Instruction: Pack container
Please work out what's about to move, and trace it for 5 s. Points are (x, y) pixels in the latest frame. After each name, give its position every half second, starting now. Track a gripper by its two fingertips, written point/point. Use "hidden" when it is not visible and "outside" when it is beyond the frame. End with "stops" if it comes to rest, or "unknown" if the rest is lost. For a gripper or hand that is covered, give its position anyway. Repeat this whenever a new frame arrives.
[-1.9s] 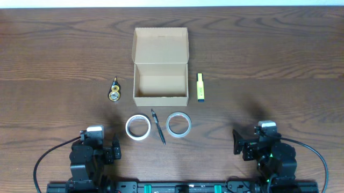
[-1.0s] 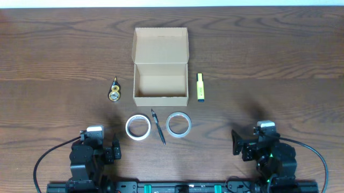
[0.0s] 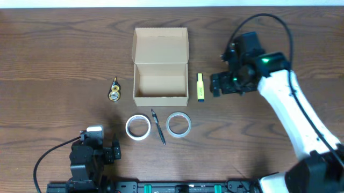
yellow highlighter: (200, 87) (200, 87) (201, 87) (203, 87) (205, 88) (209, 82) (195, 70) (176, 72) (174, 83) (176, 86) (176, 87)
robot's right gripper: (211, 89)/(237, 86) (200, 74)/(224, 76) (194, 89)/(215, 92) (198, 91)/(214, 93) (203, 91)/(209, 92) (209, 91)/(214, 91) (189, 73)/(195, 72) (173, 80)/(178, 80) (173, 88)/(178, 87) (167, 83)/(178, 81) (172, 91)/(196, 78)

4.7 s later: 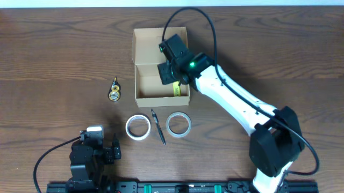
robot's right gripper: (161, 73)/(174, 70) (177, 104)/(200, 86) (183, 145)/(194, 124) (178, 148)/(190, 127) (176, 146)/(188, 128) (175, 146)/(186, 128) (174, 149)/(182, 131) (181, 143)/(181, 142) (170, 121)/(171, 120) (161, 77)/(162, 76) (165, 85)/(165, 84)

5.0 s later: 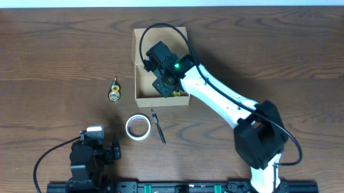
robot's right gripper: (165, 85)/(165, 84) (165, 91)/(165, 91) (160, 93)/(166, 87) (156, 84)/(164, 77) (163, 96)/(185, 78) (160, 143)/(178, 123) (156, 141)/(172, 123) (154, 138)/(167, 124) (159, 138)/(167, 129) (169, 136)/(169, 136) (167, 106)/(168, 104)

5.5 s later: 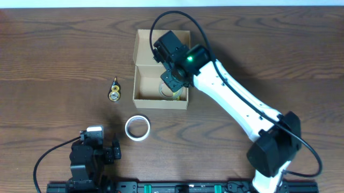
black pen: hidden hidden (171, 81) (163, 91) (157, 99) stops
robot's left gripper: (88, 136)/(115, 135) (88, 136)/(115, 135) (88, 136)/(115, 135) (88, 136)/(115, 135) (88, 136)/(115, 135) (88, 136)/(115, 135) (88, 136)/(115, 135) (88, 136)/(115, 135) (88, 136)/(115, 135) (88, 136)/(115, 135) (89, 114)/(116, 114)
robot's right gripper: (175, 78)/(177, 77) (172, 86)/(173, 86) (173, 89)/(174, 87) (171, 89)/(176, 85) (161, 88)/(180, 71) (201, 83)/(229, 64) (241, 130)/(273, 121) (236, 126)/(265, 120) (233, 132)/(261, 126) stops

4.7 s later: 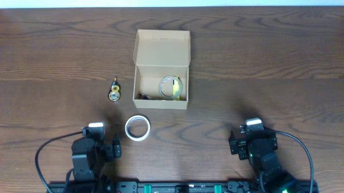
correction tape dispenser: (114, 90) (114, 90) (114, 90) (114, 90) (114, 90) (114, 90) (114, 90) (114, 90) hidden hidden (155, 79)
robot's left gripper: (89, 136)/(115, 135) (88, 96)/(116, 97) (95, 80)/(120, 80) (98, 79)/(122, 78) (100, 84)/(123, 84) (101, 91)/(124, 91) (110, 93)/(119, 94) (107, 86)/(117, 86) (109, 67)/(120, 69) (149, 73)/(158, 77) (151, 79)/(159, 84)

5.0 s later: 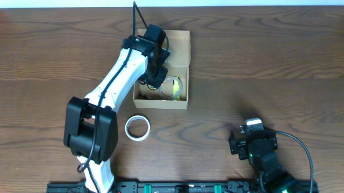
correction tape dispenser: (155, 79) (161, 84) (162, 87) (161, 89) stops
robot's left gripper: (151, 79)/(159, 84) (157, 84)/(165, 89) (158, 87)/(167, 92) (157, 85)/(170, 93) (158, 67)/(175, 77) (129, 68)/(157, 76) (115, 119)/(142, 111) (120, 138)/(141, 121) (125, 141)/(142, 123) (130, 144)/(141, 131) (137, 136)/(137, 135)

